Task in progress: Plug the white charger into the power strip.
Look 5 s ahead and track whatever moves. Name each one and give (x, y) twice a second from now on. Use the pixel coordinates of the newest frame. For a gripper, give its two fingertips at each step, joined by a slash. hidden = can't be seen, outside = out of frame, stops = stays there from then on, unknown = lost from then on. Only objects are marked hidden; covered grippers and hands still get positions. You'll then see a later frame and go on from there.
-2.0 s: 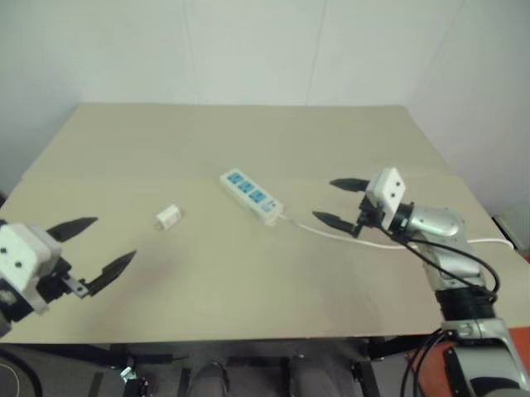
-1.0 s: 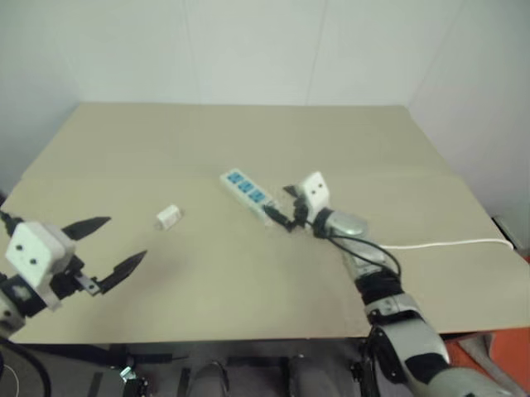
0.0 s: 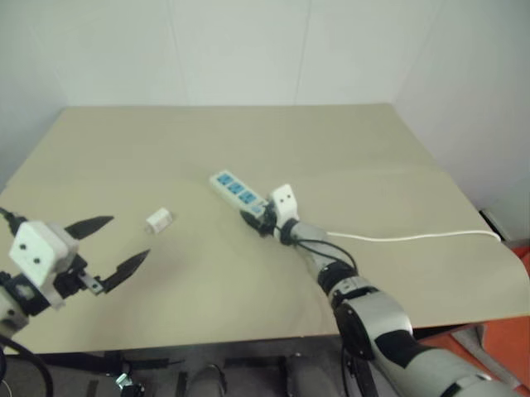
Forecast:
white power strip with blue sockets: (241, 197) (232, 221) (222, 252) (219, 255) (219, 252) stops
white charger: (157, 220) (157, 220) (157, 220) (157, 220) (157, 220) (153, 221) (138, 229) (128, 264) (125, 268) stops
left gripper: (114, 217)/(151, 249) (117, 202)/(149, 230) (120, 183)/(146, 205) (134, 196)/(152, 215) (152, 208)/(160, 227) (151, 215)/(160, 231) (132, 222)/(139, 237) (123, 258)/(128, 274) (128, 257)/(137, 273) (131, 262)/(142, 277) (131, 262)/(140, 276)
right gripper: (262, 198)/(239, 211) (255, 215)/(240, 235) (248, 236)/(240, 265) (246, 239)/(239, 269) (246, 237)/(238, 266) stops

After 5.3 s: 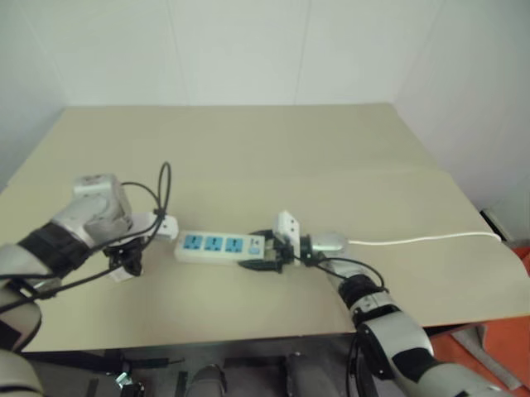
white charger: (125, 270) (186, 191) (225, 175) (229, 221) (228, 240) (230, 243) (232, 244) (233, 245) (232, 247) stops
left gripper: (130, 263)/(138, 275) (191, 179)/(200, 191) (230, 159)/(238, 173) (235, 205)/(239, 221) (236, 226)/(238, 242) (238, 229)/(240, 244) (240, 231)/(242, 246) (241, 233)/(243, 248) (239, 236)/(242, 251) (232, 239)/(236, 261) (222, 217)/(222, 254)

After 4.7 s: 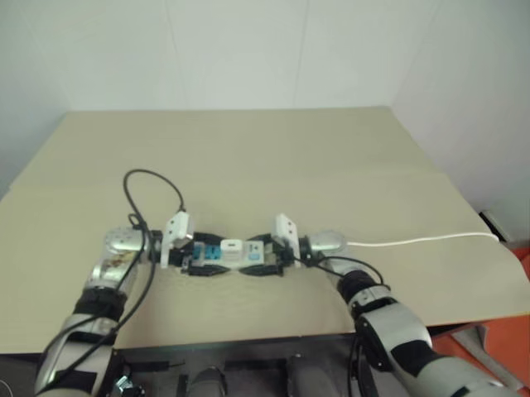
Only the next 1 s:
left gripper: (227, 239)/(231, 270) (219, 202)/(216, 243) (176, 223)/(185, 264)
right gripper: (246, 240)/(238, 270) (245, 239)/(238, 272) (280, 219)/(275, 251)

